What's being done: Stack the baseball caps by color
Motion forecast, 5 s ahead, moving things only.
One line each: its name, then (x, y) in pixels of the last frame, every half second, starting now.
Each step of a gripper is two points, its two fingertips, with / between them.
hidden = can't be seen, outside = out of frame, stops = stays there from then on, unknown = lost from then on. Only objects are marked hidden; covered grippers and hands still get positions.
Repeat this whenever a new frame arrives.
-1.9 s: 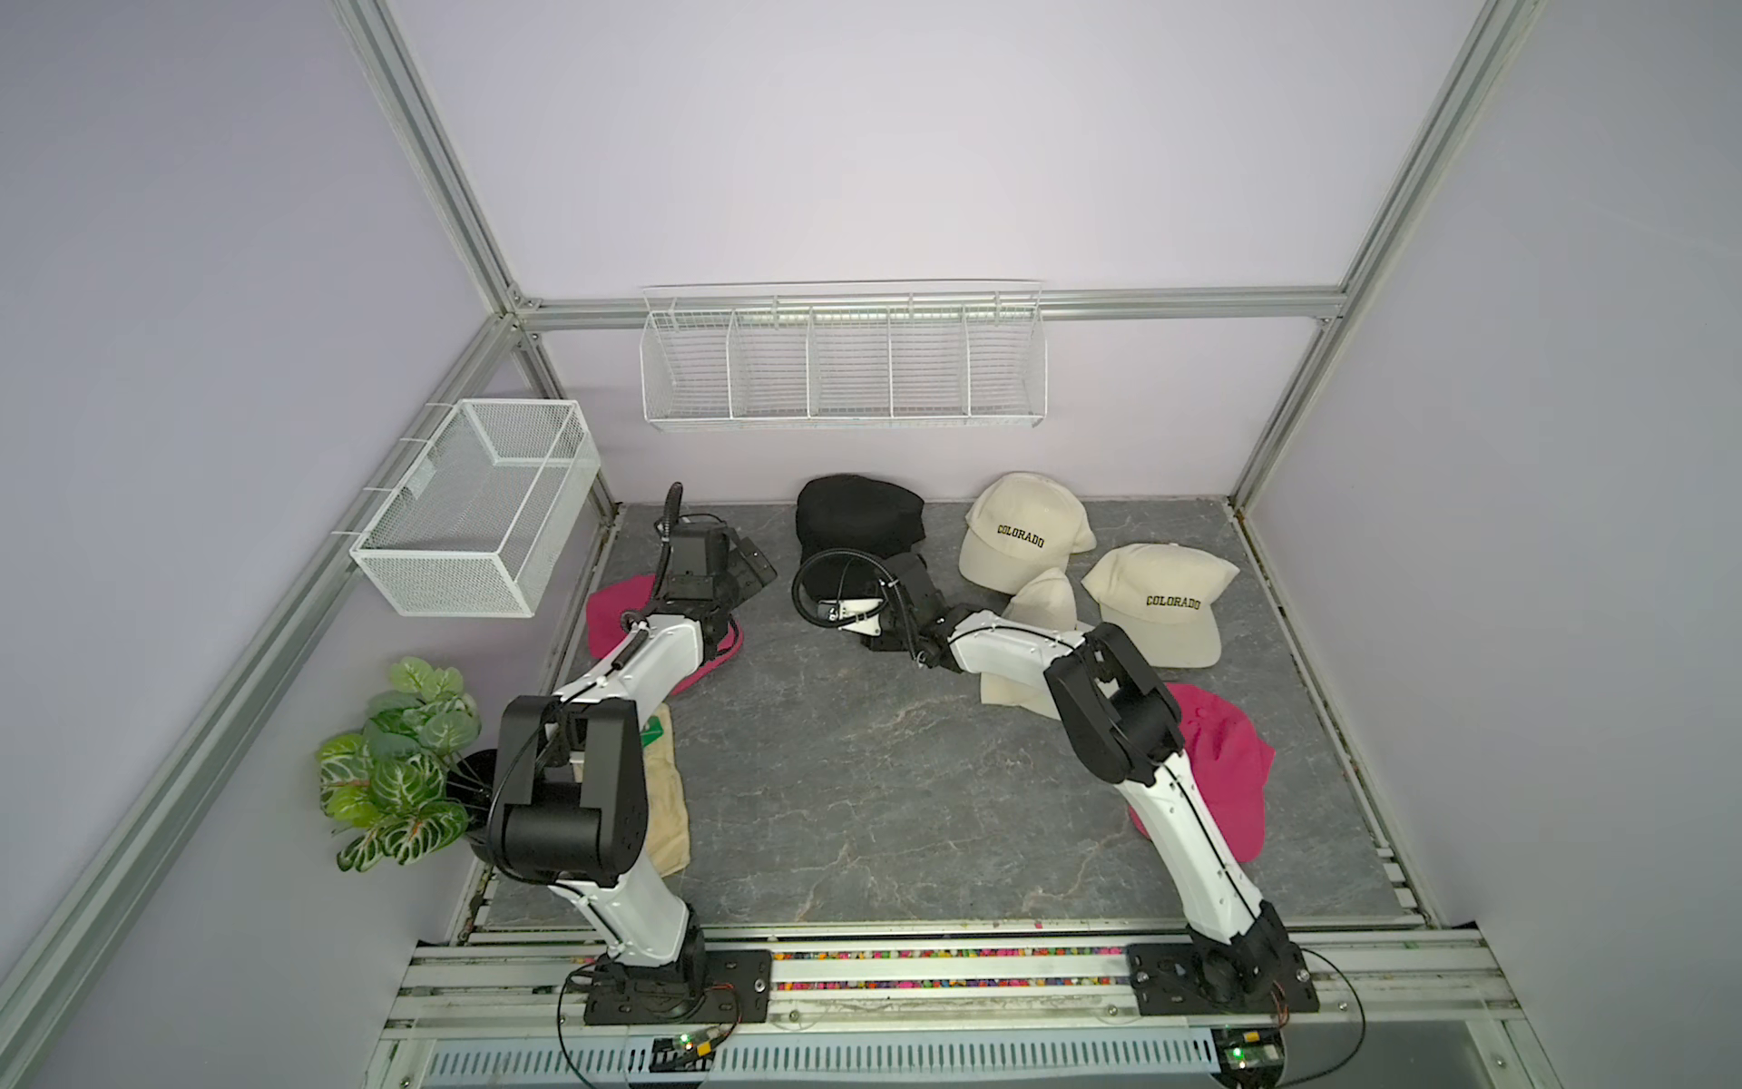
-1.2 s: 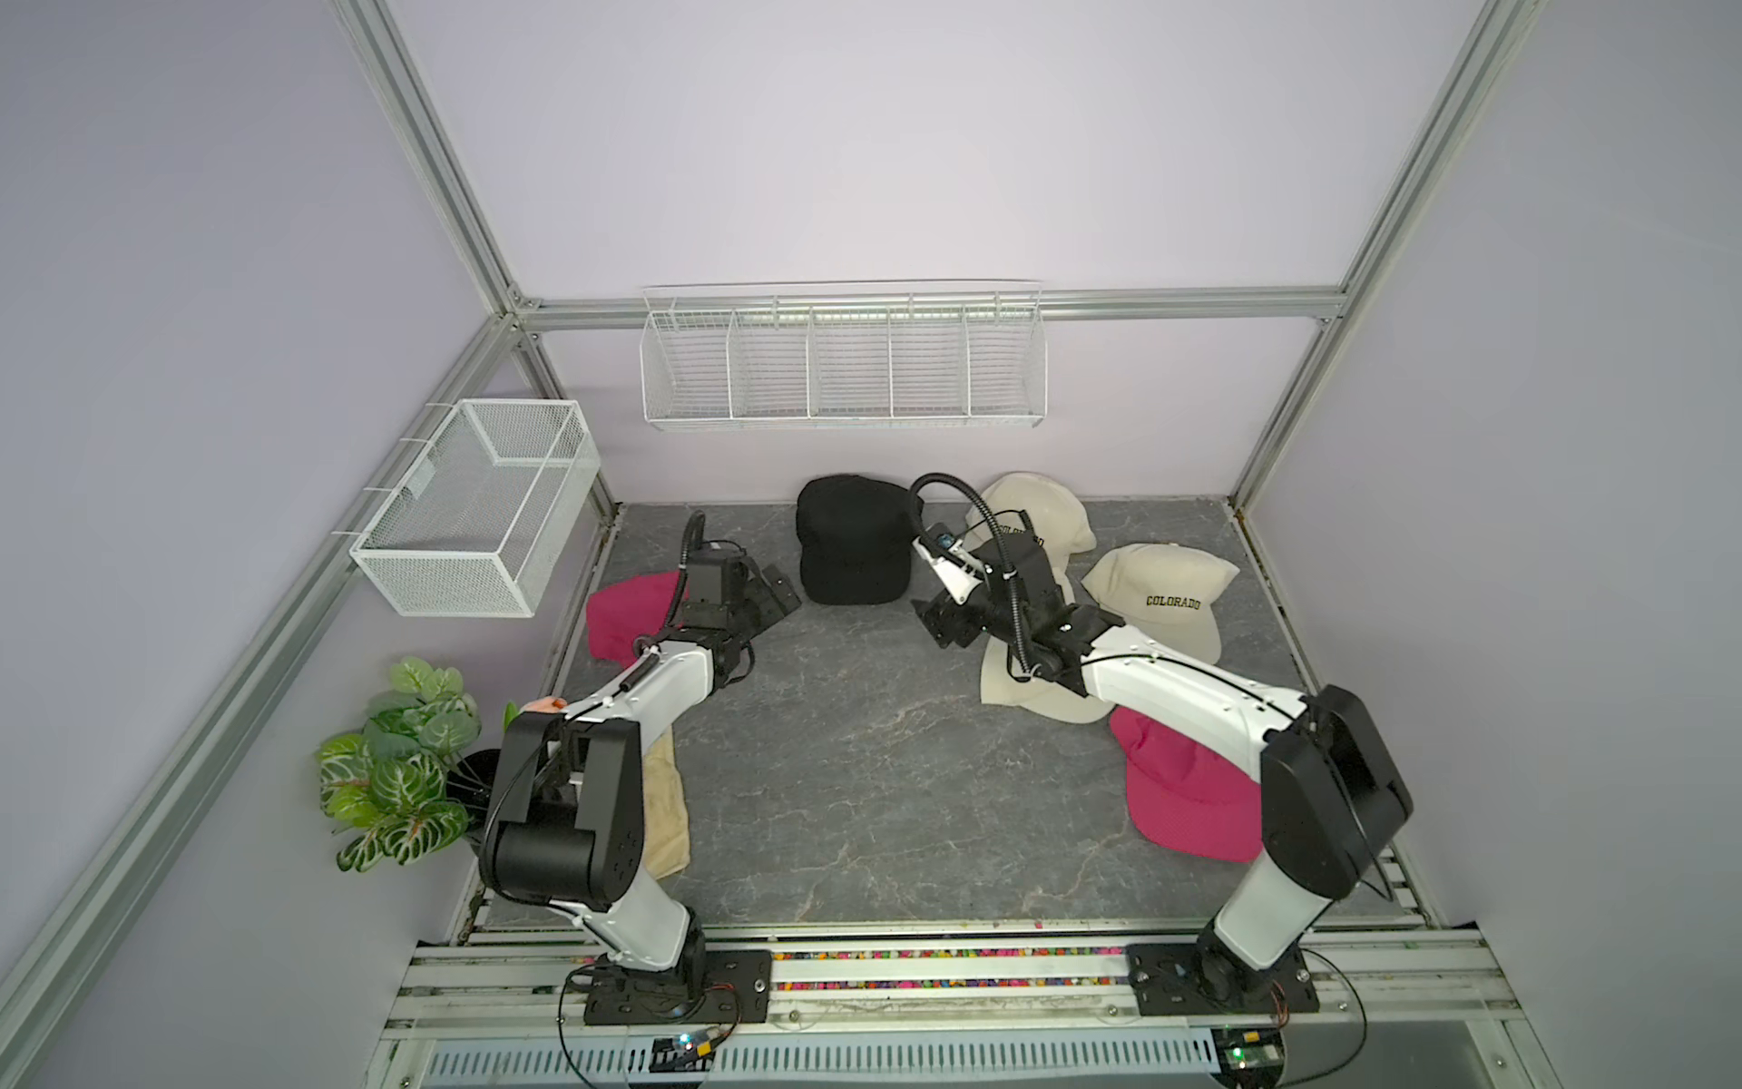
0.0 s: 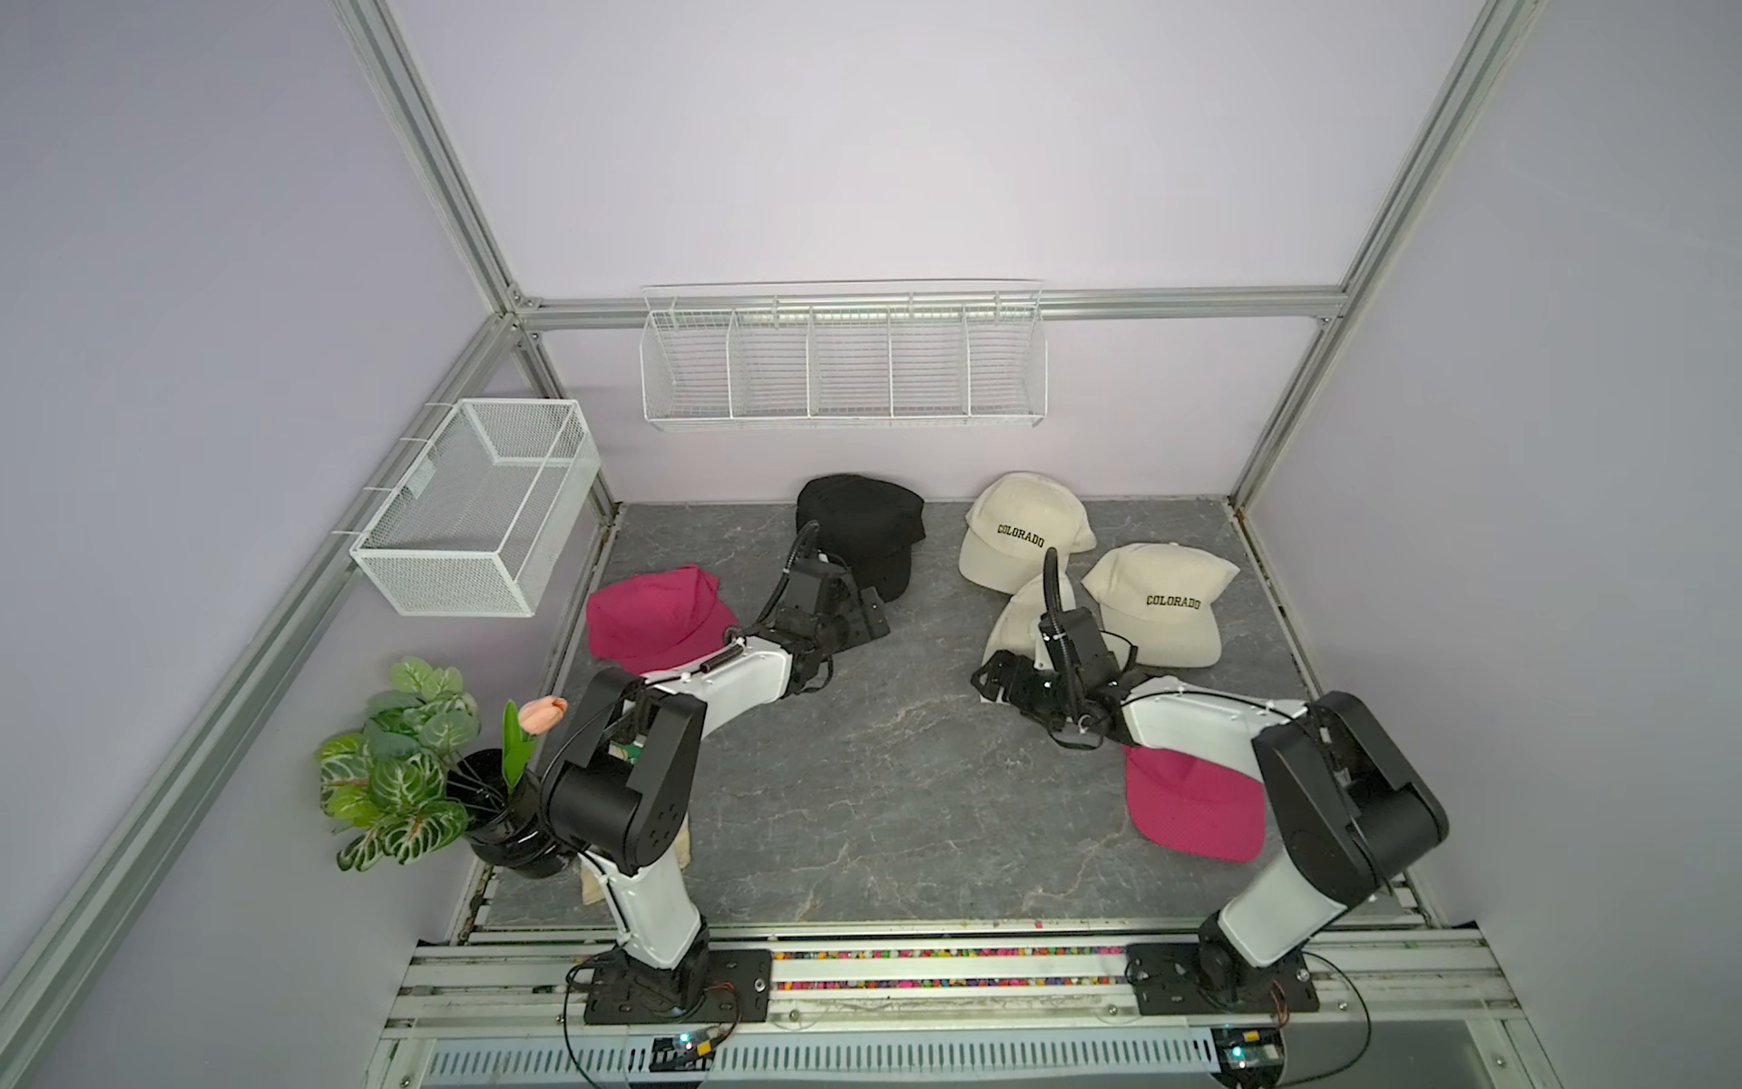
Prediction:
cream Colorado cap: (1042, 653) (1042, 653) (1034, 655) (999, 665) (959, 675) (961, 660) (950, 636) (949, 592) (948, 547) (936, 515) (915, 550)
robot's left gripper: (826, 627)/(882, 608) (834, 630)/(890, 612) (867, 628)/(920, 615) (948, 675)/(991, 690) (904, 678)/(951, 677) (902, 663)/(949, 659) (901, 653)/(946, 648) (891, 601)/(931, 583) (914, 592)/(937, 567) (914, 564)/(915, 563) (882, 584)/(885, 585)
robot's right gripper: (972, 679)/(1014, 701) (991, 612)/(1032, 635) (1064, 617)/(1110, 634) (995, 658)/(1032, 689) (1021, 640)/(1055, 674) (982, 674)/(1013, 711) (961, 666)/(968, 688) (982, 616)/(982, 617) (961, 555)/(961, 557) (961, 580)/(966, 597) (1024, 561)/(1068, 552)

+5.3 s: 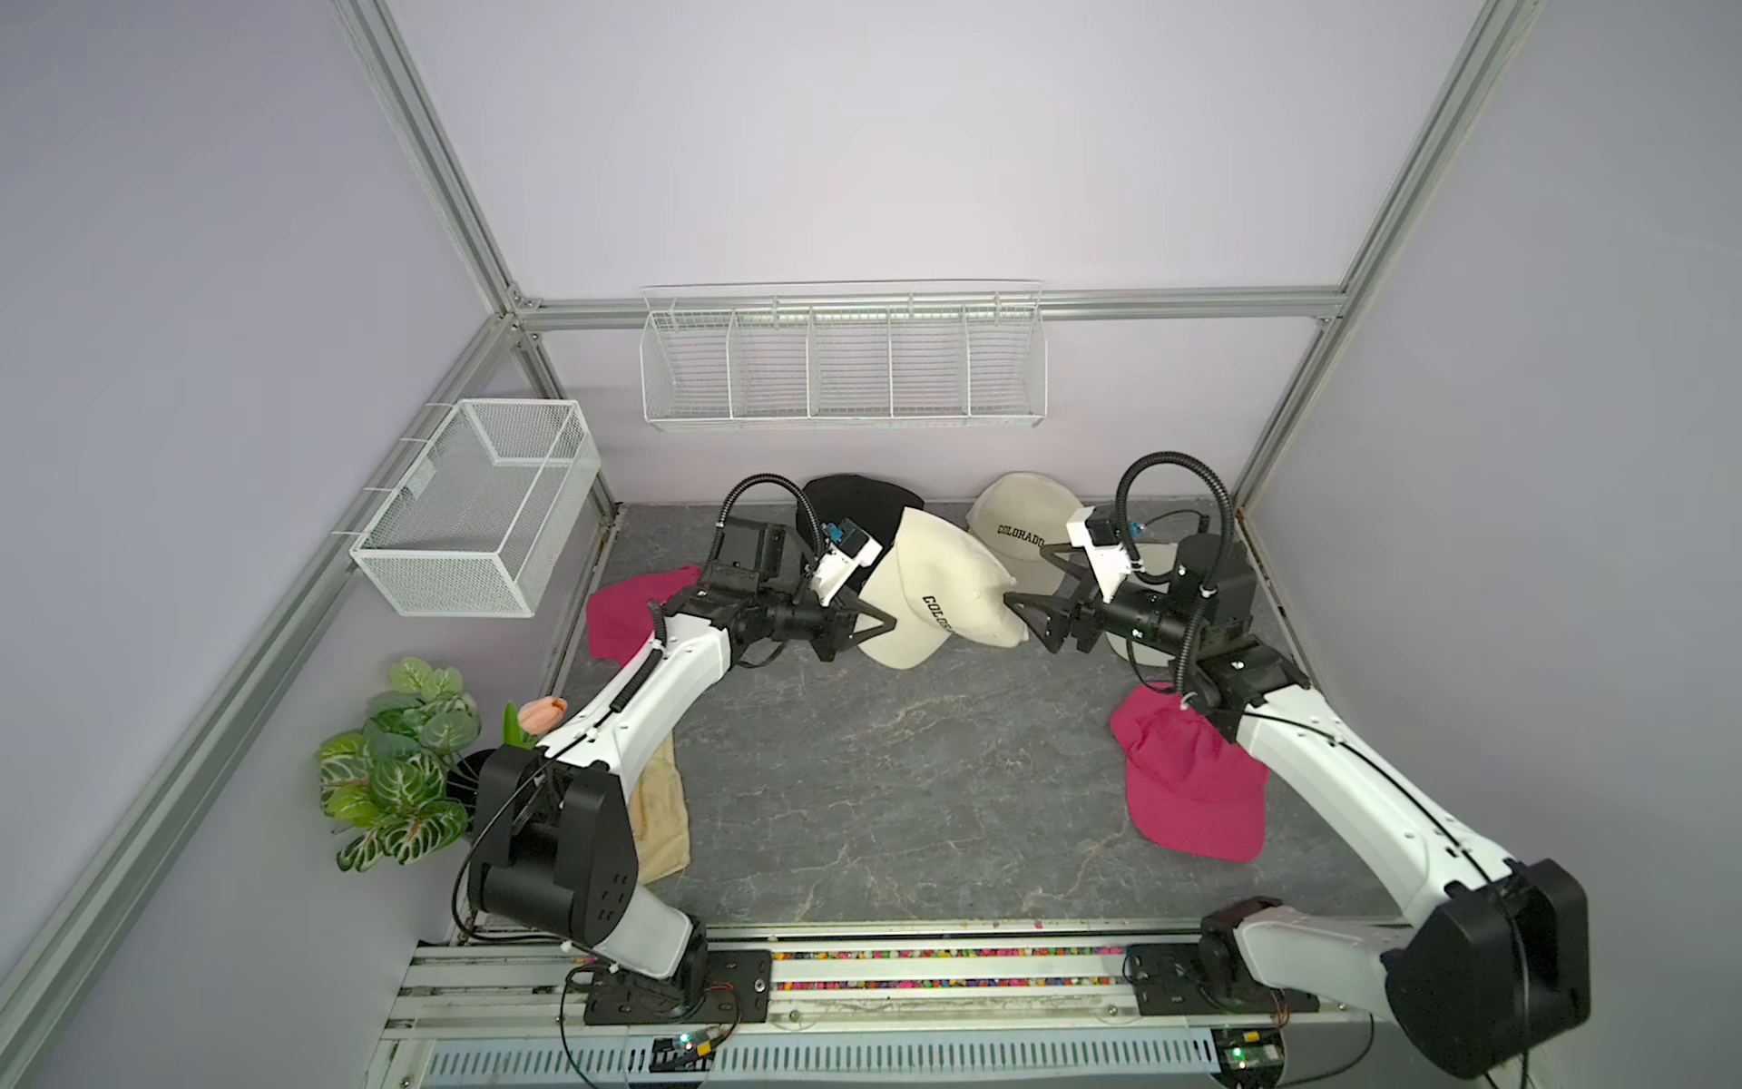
cream Colorado cap: (936, 588) (942, 602) (930, 593) (923, 586) (922, 591) (924, 594) (942, 607) (961, 621) (956, 706) (947, 754) (947, 754)
robot's left gripper: (891, 620)/(892, 622) (894, 633)/(895, 635) (887, 617)/(888, 619) (878, 608)/(879, 610) (879, 617)/(880, 619) (878, 610)/(879, 611) (879, 606)/(881, 607) (810, 591)/(847, 596) (729, 590)/(794, 572) (763, 656)/(820, 635) (813, 688)/(869, 670)
robot's right gripper: (1005, 596)/(1038, 553) (988, 625)/(1004, 586) (984, 639)/(984, 616) (972, 661)/(973, 626) (952, 651)/(951, 619) (964, 654)/(963, 637) (969, 638)/(969, 636) (962, 648)/(962, 646) (955, 688)/(955, 685) (908, 601)/(931, 568) (980, 628)/(1031, 612)

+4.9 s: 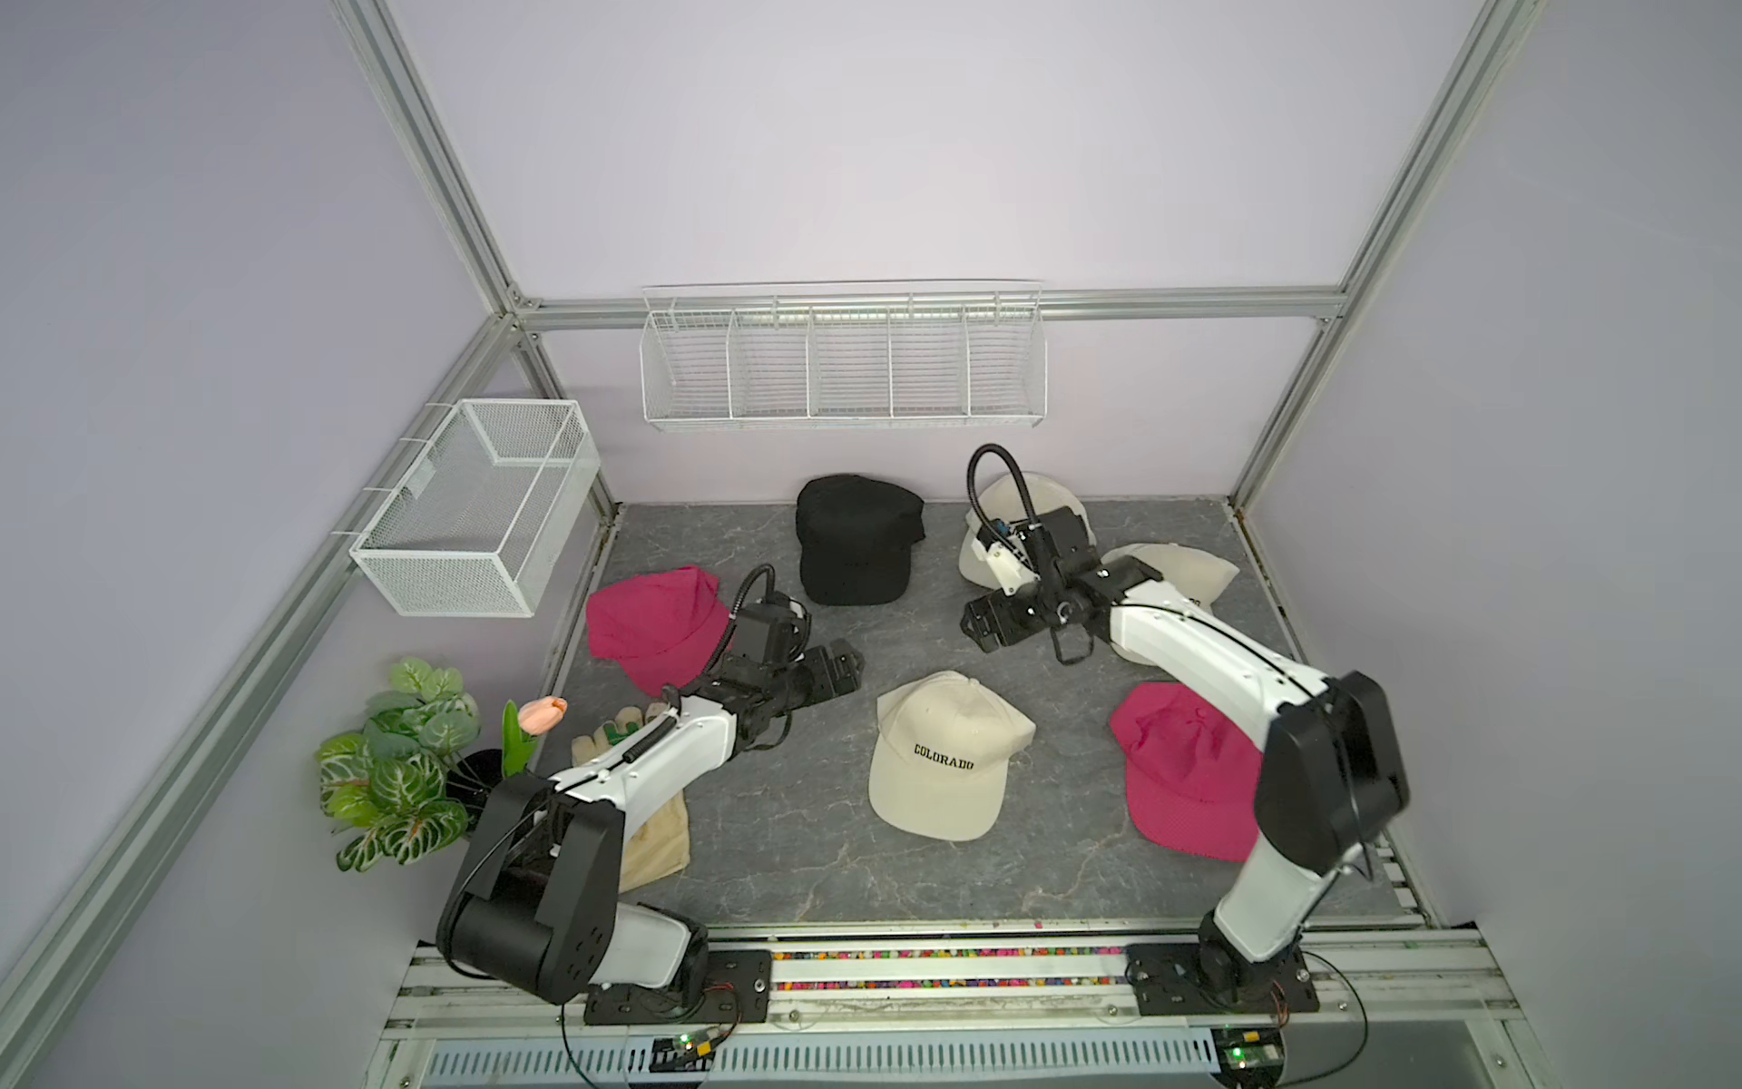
cream Colorado cap: (947, 754) (947, 754) (947, 754) (949, 753) (953, 749) (953, 681) (950, 675) (941, 673) (932, 671) stops
robot's left gripper: (803, 680)/(860, 661) (837, 734)/(892, 716) (853, 747)/(903, 727) (862, 751)/(910, 730) (881, 742)/(924, 718) (881, 707)/(925, 683) (878, 703)/(920, 675) (880, 695)/(924, 670) (874, 681)/(921, 662) (842, 673)/(894, 654) (817, 675)/(869, 647)
robot's right gripper: (963, 626)/(1009, 605) (1040, 686)/(1090, 697) (1031, 740)/(1067, 745) (1002, 769)/(1038, 769) (973, 757)/(1008, 755) (942, 687)/(979, 686) (985, 672)/(1027, 673) (954, 701)/(993, 697) (949, 704)/(989, 706) (1007, 634)/(1040, 660) (998, 582)/(1014, 625)

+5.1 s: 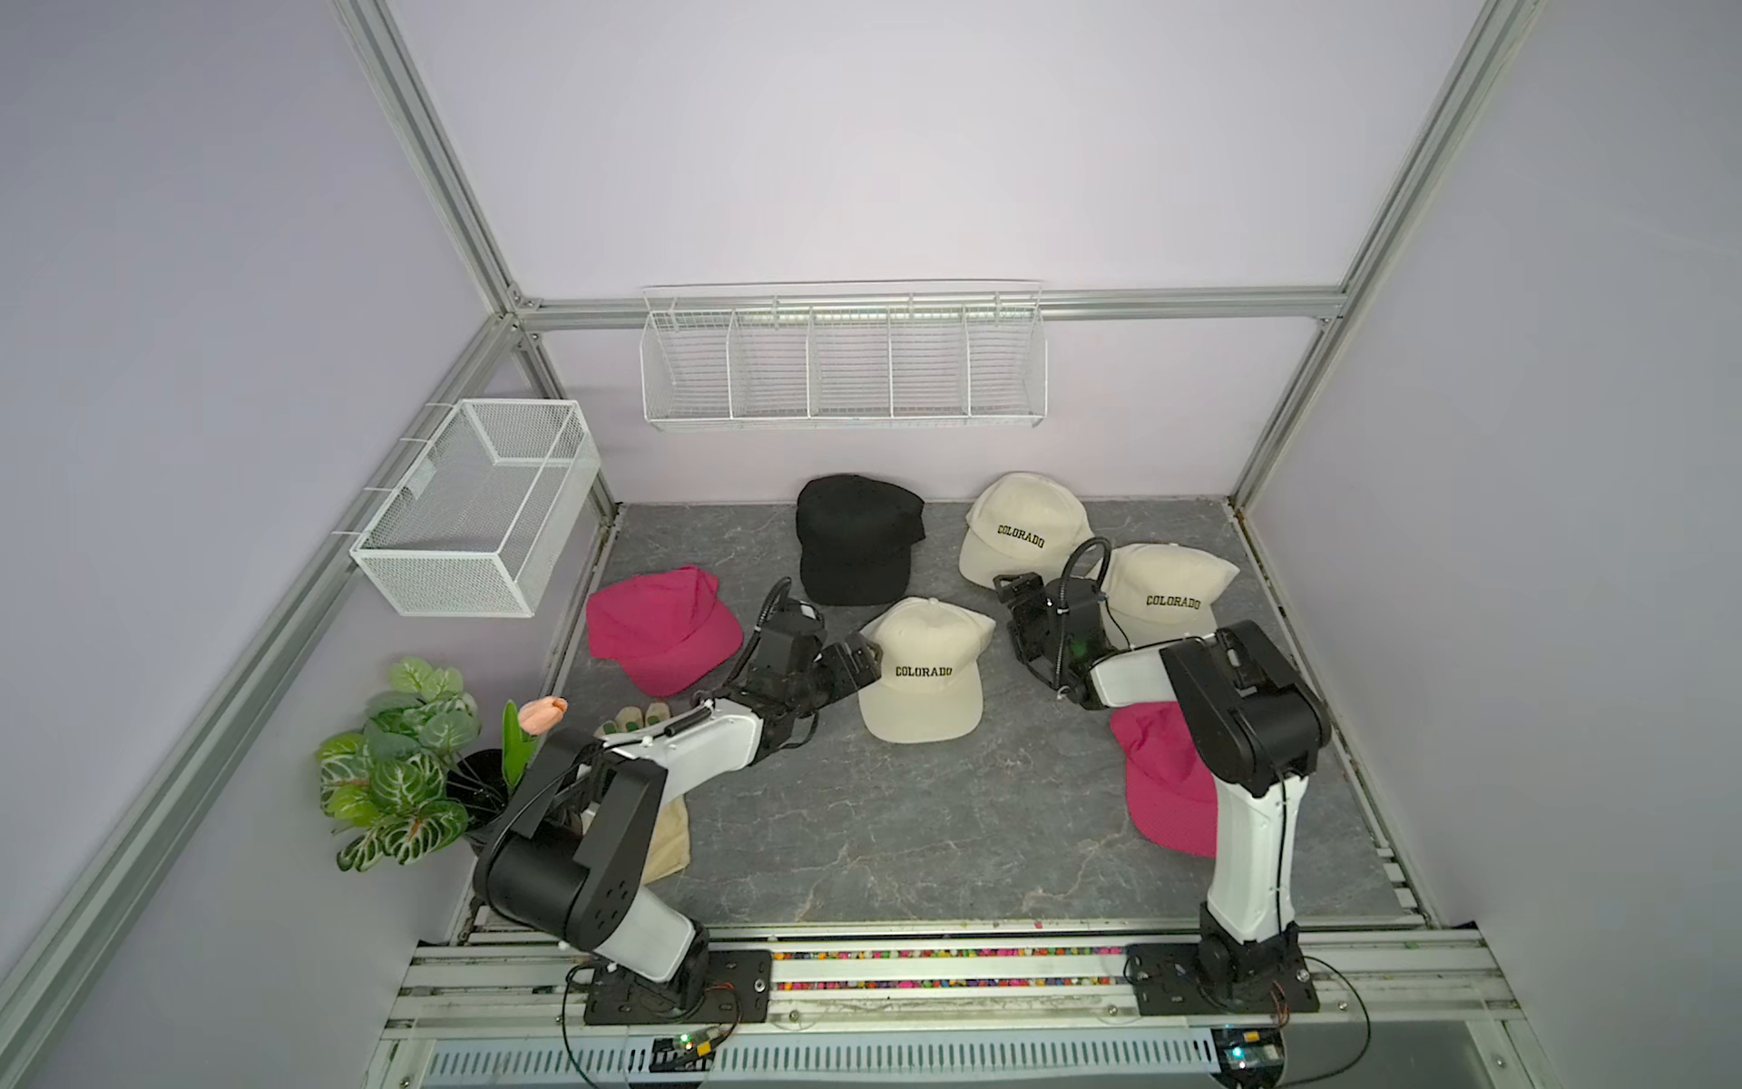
cream Colorado cap: (1023, 534) (1025, 528) (1026, 522) (1020, 510) (1010, 492) (1000, 475) (991, 463) (983, 463) (936, 483) (934, 574) (934, 613)
robot's left gripper: (828, 678)/(878, 651) (852, 670)/(899, 647) (861, 666)/(903, 641) (867, 692)/(905, 663) (863, 684)/(903, 655) (878, 562)/(913, 541) (929, 544)/(951, 528) (957, 514)/(962, 507) (914, 523)/(916, 522) (889, 607)/(891, 609) (882, 642)/(883, 644)
robot's right gripper: (997, 578)/(1008, 620) (1012, 559)/(1010, 596) (1014, 563)/(1014, 579) (1028, 547)/(1028, 548) (1053, 525)/(1054, 526) (1020, 535)/(1020, 536) (998, 527)/(998, 528) (991, 528)/(991, 530) (1000, 539)/(1023, 556) (1015, 548)/(1058, 526) (1009, 612)/(1025, 573)

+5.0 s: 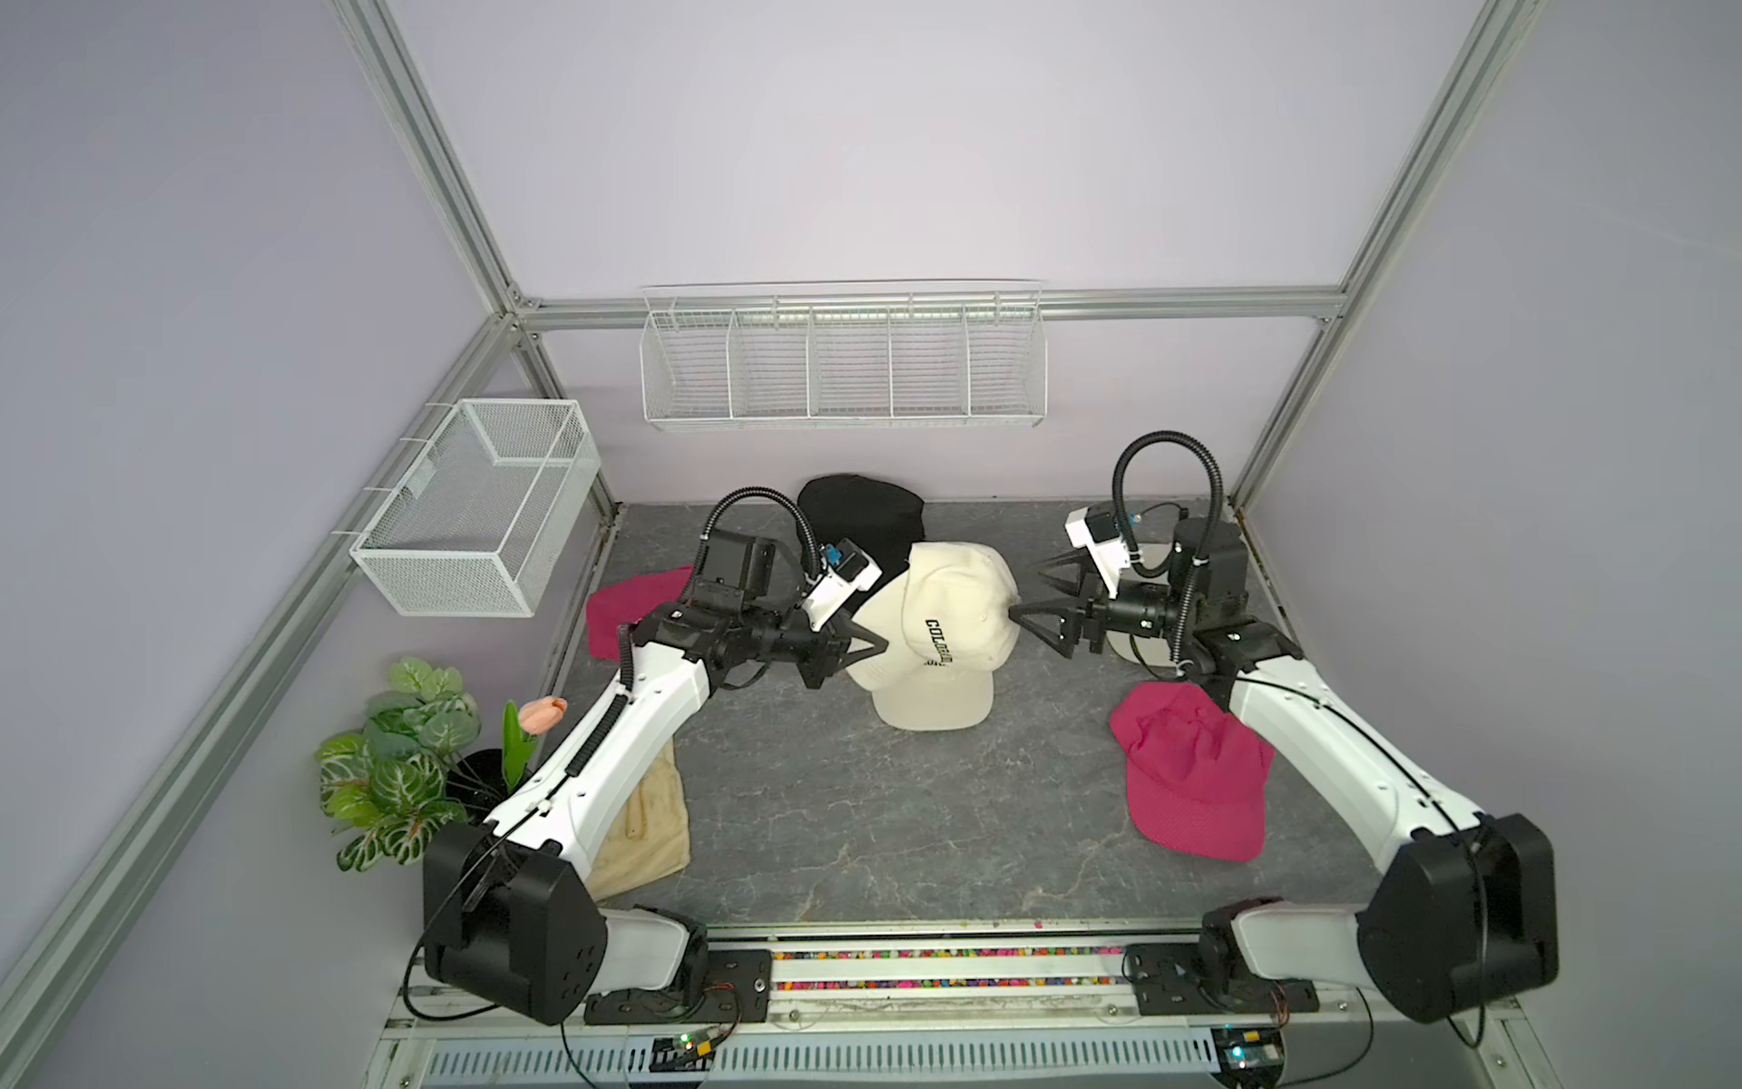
cream Colorado cap: (934, 613) (942, 615) (939, 602) (931, 601) (930, 599) (931, 604) (943, 616) (956, 665) (973, 749) (976, 775) (963, 761)
robot's left gripper: (882, 642)/(883, 644) (888, 642)/(890, 645) (887, 630)/(889, 632) (875, 618)/(877, 620) (880, 621)/(881, 622) (877, 619)/(878, 621) (874, 616)/(876, 618) (853, 573)/(886, 616) (917, 637)/(934, 691) (942, 685)/(937, 738) (941, 687)/(939, 734)
robot's right gripper: (1009, 612)/(1025, 573) (999, 641)/(1002, 602) (991, 662)/(983, 618) (999, 668)/(990, 639) (980, 675)/(972, 639) (981, 666)/(976, 649) (983, 656)/(983, 654) (982, 683)/(981, 681) (978, 760)/(975, 754) stops

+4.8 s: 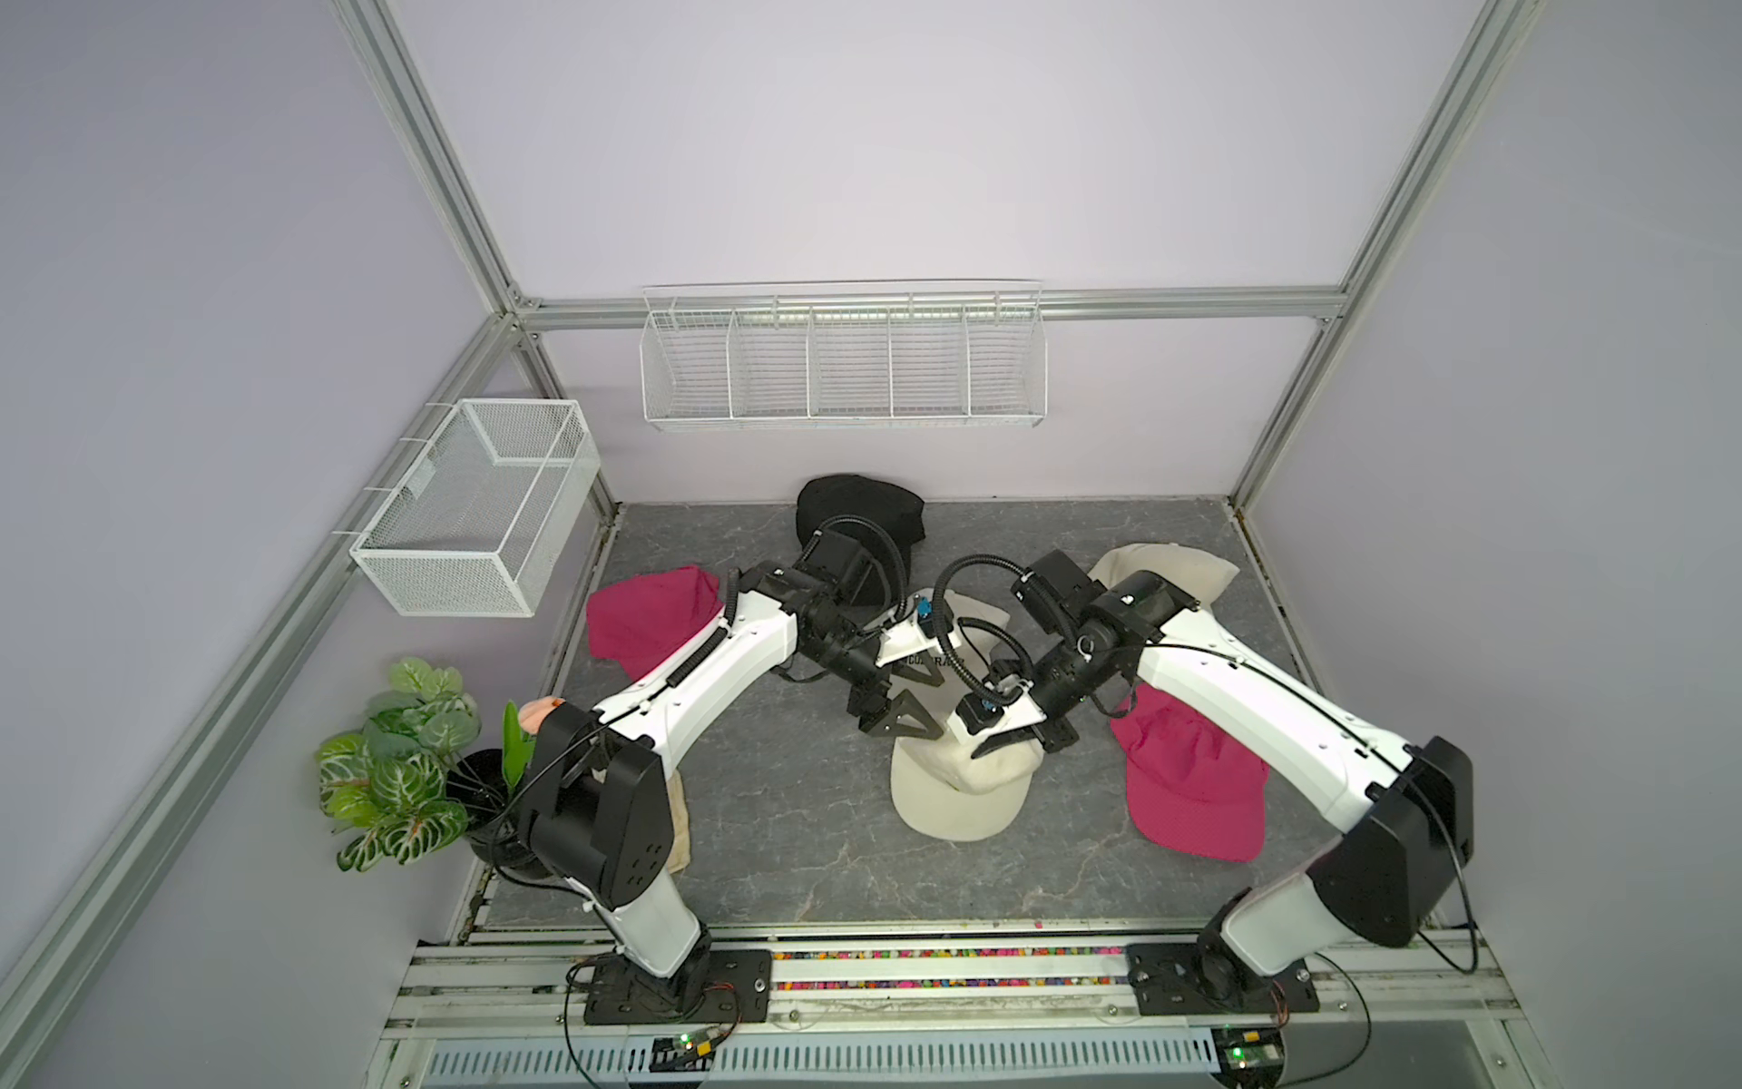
cream Colorado cap: (966, 765) (954, 751) (924, 752) (912, 745) (922, 727) (933, 705) (948, 674) (943, 654) (940, 662) (937, 672) (931, 672)
robot's left gripper: (942, 683)/(939, 733) (937, 701)/(936, 722) (910, 682)/(910, 685) (908, 667)/(908, 669) (908, 663)/(908, 666) (906, 661)/(906, 664) (903, 623)/(903, 625) (898, 597)/(899, 598) (898, 605)/(899, 606) (894, 613)/(895, 614) (872, 603)/(887, 613)
robot's right gripper: (975, 757)/(972, 752) (973, 739)/(969, 732) (999, 737)/(989, 714) (1008, 763)/(993, 733) (1022, 776)/(1009, 740) (1017, 742)/(1016, 739) (1029, 655)/(1028, 654) (1034, 640)/(1032, 635) (1024, 628)/(1020, 615) (1029, 618)/(1059, 584) (1118, 579)/(1182, 583)

